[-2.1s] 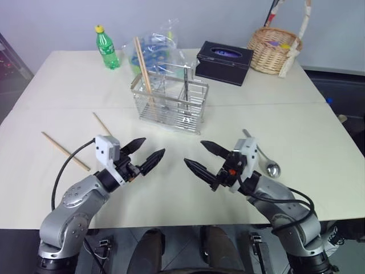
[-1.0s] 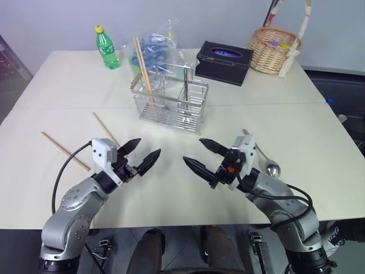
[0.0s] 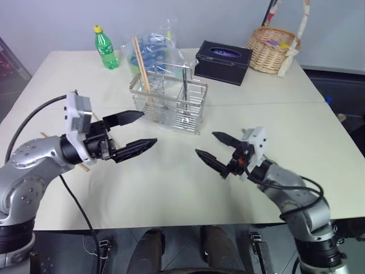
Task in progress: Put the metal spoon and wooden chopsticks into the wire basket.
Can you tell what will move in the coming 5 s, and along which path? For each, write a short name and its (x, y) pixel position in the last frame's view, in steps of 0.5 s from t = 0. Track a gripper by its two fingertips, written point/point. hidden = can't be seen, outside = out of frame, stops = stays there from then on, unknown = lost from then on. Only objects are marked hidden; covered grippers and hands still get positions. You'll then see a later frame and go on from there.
metal spoon: (263, 154) (263, 154) (263, 154) (262, 154) (261, 153) (260, 143) (258, 89) (219, 45) (182, 40) (178, 60) (181, 89)
wooden chopstick: (66, 151) (66, 151) (66, 151) (65, 151) (64, 152) (63, 153) (59, 155) stops
left gripper: (144, 114)/(157, 139) (152, 122)/(165, 146) (156, 126)/(171, 149) (160, 128)/(175, 151) (163, 128)/(178, 152) (160, 126)/(175, 150) (152, 117)/(167, 140) (144, 117)/(159, 138) (142, 118)/(158, 137) stops
right gripper: (212, 133)/(195, 150) (254, 135)/(236, 148) (271, 137)/(252, 146) (265, 141)/(251, 148) (257, 146)/(249, 149) (254, 137)/(252, 139) (255, 83)/(252, 86) (220, 36)/(216, 38) (183, 28)/(179, 29) (179, 51)/(174, 53) (185, 50)/(171, 55)

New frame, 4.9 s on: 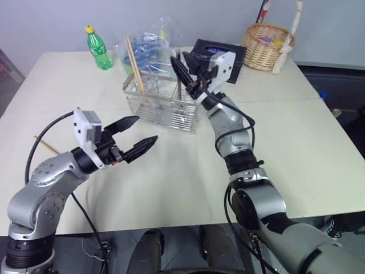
metal spoon: (180, 87) (182, 95) (182, 97) (187, 96) stops
wooden chopstick: (58, 155) (59, 155) (59, 155) (66, 151) stops
left gripper: (140, 117)/(158, 136) (139, 117)/(158, 135) (127, 117)/(148, 131) (121, 123)/(144, 132) (107, 120)/(133, 123) (108, 124)/(137, 127) (101, 127)/(127, 127) (99, 129)/(120, 127) (103, 135)/(115, 132) (107, 136)/(111, 135) (99, 128)/(103, 127)
right gripper: (183, 52)/(171, 56) (194, 40)/(172, 52) (203, 72)/(185, 96) (216, 105)/(204, 134) (227, 121)/(217, 150) (228, 123)/(220, 154) (227, 122)/(217, 151) (226, 120)/(216, 150) (225, 120)/(214, 150) stops

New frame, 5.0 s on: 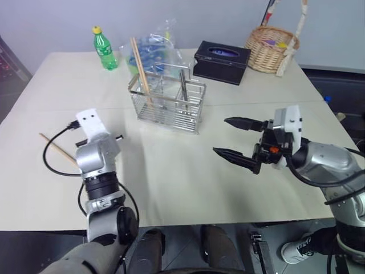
wooden chopstick: hidden (82, 48) (140, 38) (144, 41) (147, 45) (149, 49) (155, 70) stops
left gripper: (99, 128)/(103, 127) (81, 53)/(85, 52) (140, 23)/(144, 23) (144, 29)/(148, 30) (145, 41)/(151, 43) (145, 53)/(153, 55) (132, 42)/(160, 48) (17, 24)/(56, 21) (30, 136)/(59, 127) (52, 151)/(76, 140) (61, 154)/(71, 148)
right gripper: (224, 120)/(213, 148) (221, 114)/(209, 142) (227, 102)/(210, 128) (234, 92)/(214, 115) (234, 92)/(213, 114) (233, 92)/(212, 114) (233, 92)/(212, 115) (220, 106)/(204, 134) (214, 113)/(202, 143) (215, 116)/(202, 145) (217, 115)/(204, 144)

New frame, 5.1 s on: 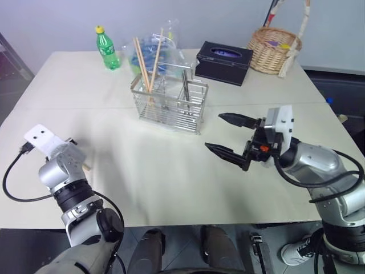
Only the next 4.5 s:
wooden chopstick: (66, 151) (87, 118) (111, 77) (136, 35) (141, 41) (142, 43) (144, 46) (147, 55) (153, 73) (153, 74)
left gripper: (63, 154)/(69, 149) (84, 114)/(88, 111) (109, 64)/(113, 63) (134, 15)/(138, 15) (139, 24)/(143, 24) (140, 27)/(144, 27) (141, 33)/(146, 33) (140, 39)/(150, 40) (123, 29)/(149, 33) (89, 44)/(117, 52)
right gripper: (218, 115)/(205, 143) (222, 111)/(207, 138) (226, 107)/(208, 132) (230, 103)/(210, 126) (229, 102)/(208, 123) (228, 102)/(206, 123) (227, 102)/(204, 123) (226, 105)/(204, 127) (227, 103)/(205, 125) (233, 102)/(212, 121)

